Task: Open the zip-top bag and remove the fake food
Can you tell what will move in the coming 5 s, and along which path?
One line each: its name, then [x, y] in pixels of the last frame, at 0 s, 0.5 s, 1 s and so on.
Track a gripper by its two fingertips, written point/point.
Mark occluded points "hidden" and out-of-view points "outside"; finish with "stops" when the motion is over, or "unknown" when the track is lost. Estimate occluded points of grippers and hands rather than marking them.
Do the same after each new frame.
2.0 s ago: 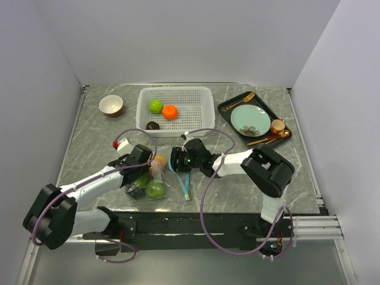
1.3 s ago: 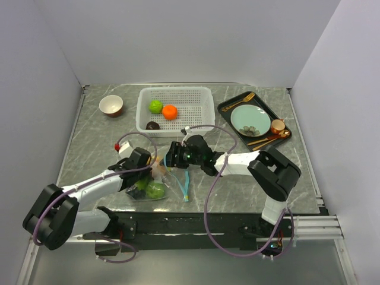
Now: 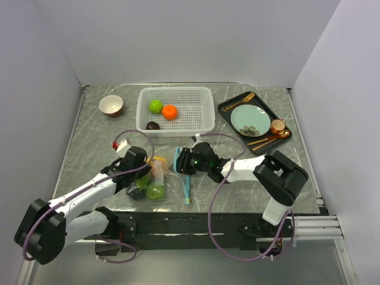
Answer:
fake peach: [157, 167] [158, 167] [160, 166] [160, 166] [161, 166] [164, 168] [170, 170] [183, 155] [196, 128] [193, 116] [192, 119]
green fake starfruit: [143, 180] [143, 180] [143, 181] [144, 182] [143, 183] [143, 185] [141, 187] [138, 187] stops
robot's left gripper: [148, 166]/[148, 166] [149, 167]/[149, 167] [150, 167]/[150, 167] [151, 167]/[151, 167] [152, 167]/[152, 167] [149, 171]/[149, 171] [143, 172]/[143, 171] [140, 171]/[140, 171] [141, 170]/[141, 170] [142, 165]/[146, 162] [142, 163]/[144, 161]
robot's right gripper: [169, 168]/[174, 170] [163, 167]/[171, 170] [159, 164]/[168, 168] [156, 163]/[167, 166] [156, 163]/[166, 165] [161, 167]/[170, 170] [168, 165]/[178, 167] [179, 158]/[189, 161] [194, 123]/[205, 127] [189, 108]/[203, 113] [195, 133]/[199, 135]

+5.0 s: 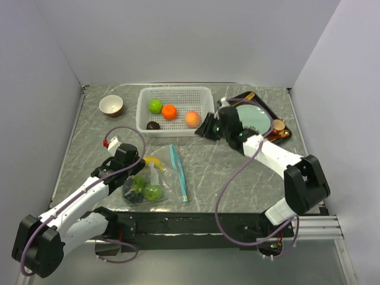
round bumpy green fake fruit: [153, 192] [152, 193] [152, 193] [152, 194] [154, 194] [157, 192] [160, 191] [162, 188] [174, 175] [189, 158] [184, 113]
robot's left gripper: [142, 163]/[144, 161] [141, 171]/[141, 171] [142, 179]/[142, 179] [142, 192]/[142, 192] [145, 193]/[145, 193] [147, 195]/[147, 195] [150, 193]/[150, 193] [149, 191]/[149, 191] [148, 191]/[148, 191] [148, 190]/[148, 190] [149, 188]/[149, 188]
robot's right gripper: [195, 133]/[199, 134] [173, 167]/[176, 168] [166, 175]/[169, 176] [164, 178]/[167, 179] [161, 184]/[167, 184] [157, 183]/[167, 183] [152, 188]/[163, 188] [155, 186]/[165, 185] [166, 172]/[177, 173] [183, 155]/[195, 157] [180, 107]/[193, 111]

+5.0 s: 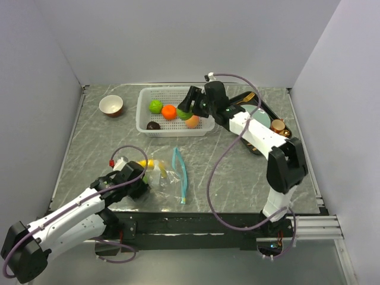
round bumpy green fake fruit: [185, 112] [173, 121] [169, 124] stops
yellow fake banana: [152, 164] [152, 164] [152, 164] [152, 164] [152, 163] [153, 160] [154, 159] [153, 159] [152, 159] [153, 159] [160, 157]
robot's left gripper: [149, 188]/[149, 188] [150, 183]/[153, 181] [143, 170]/[145, 169] [135, 174]/[136, 172] [135, 177]/[135, 176] [140, 173]/[140, 173] stops
robot's right gripper: [180, 107]/[193, 111] [176, 108]/[192, 112] [193, 145]/[197, 146] [170, 170]/[173, 170] [164, 174]/[168, 175] [158, 177]/[163, 178] [166, 170]/[170, 171] [166, 169]/[171, 169] [160, 169]/[166, 169] [165, 171]/[166, 171] [175, 168]/[176, 168]

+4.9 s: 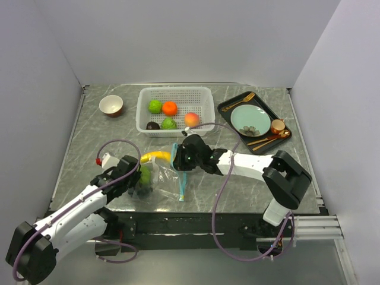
yellow fake banana: [157, 156] [178, 159] [205, 148] [194, 98] [188, 109] stops
robot's left gripper: [138, 174]/[138, 174] [137, 174]/[137, 174] [136, 174]/[136, 174] [135, 175]/[135, 175] [134, 177]/[134, 177] [131, 179]/[131, 178] [125, 179]/[127, 176] [125, 181]/[130, 175] [126, 182]/[130, 177] [129, 192]/[133, 187] [130, 195]/[134, 190]
robot's right gripper: [172, 167]/[174, 167] [191, 170]/[193, 170] [220, 164]/[222, 164] [207, 113]/[209, 113] [195, 105]/[207, 109] [192, 156]/[195, 157] [174, 166]/[177, 167] [169, 171]/[172, 172] [173, 170]/[176, 171] [179, 166]/[181, 167] [179, 166]/[181, 167]

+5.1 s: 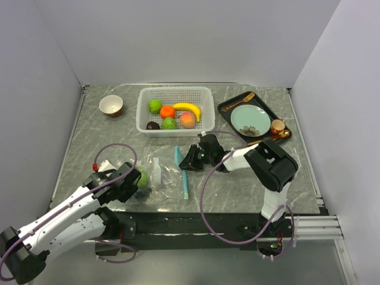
green fake starfruit: [141, 178] [144, 174] [151, 165] [152, 164] [152, 164] [153, 164] [158, 164] [160, 165] [161, 165] [163, 166] [172, 168]
dark fake grapes: [141, 192] [143, 188] [149, 176] [150, 175] [151, 175] [151, 175] stops
robot's left gripper: [130, 194]/[135, 190] [135, 187]/[135, 187] [132, 178]/[132, 178] [125, 181]/[132, 175] [134, 168]/[138, 165] [137, 167]/[137, 167] [141, 163]/[141, 163] [147, 163]/[147, 163] [151, 162]/[151, 162] [152, 162]/[152, 162] [147, 165]/[147, 165]
robot's right gripper: [179, 167]/[181, 168] [172, 171]/[175, 172] [171, 169]/[173, 170] [171, 169]/[173, 170] [166, 167]/[170, 169] [162, 166]/[166, 168] [159, 163]/[163, 165] [157, 163]/[165, 167] [154, 161]/[163, 165] [157, 163]/[165, 165] [169, 169]/[177, 172]

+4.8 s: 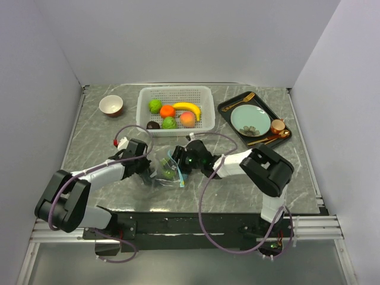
green fake starfruit: [168, 169] [181, 165] [192, 146] [194, 109] [197, 109] stops
dark fake grapes: [148, 175] [148, 176] [148, 177] [149, 178] [150, 178] [150, 178] [151, 177] [153, 175] [156, 174] [160, 172] [163, 171]
robot's left gripper: [148, 164]/[148, 164] [146, 166]/[146, 166] [145, 168]/[145, 168] [144, 167]/[146, 166] [138, 163]/[143, 158] [136, 176]/[136, 175] [136, 180]/[136, 180] [141, 175]/[141, 175] [145, 174]/[145, 173] [147, 173]/[147, 173] [153, 172]/[153, 172]
robot's right gripper: [164, 167]/[173, 170] [178, 166]/[187, 168] [190, 153]/[200, 156] [188, 104]/[201, 108] [196, 125]/[204, 128] [180, 166]/[184, 167] [166, 175]/[171, 176] [158, 175]/[167, 176] [148, 170]/[159, 170] [153, 172]/[163, 172] [151, 171]/[159, 172]

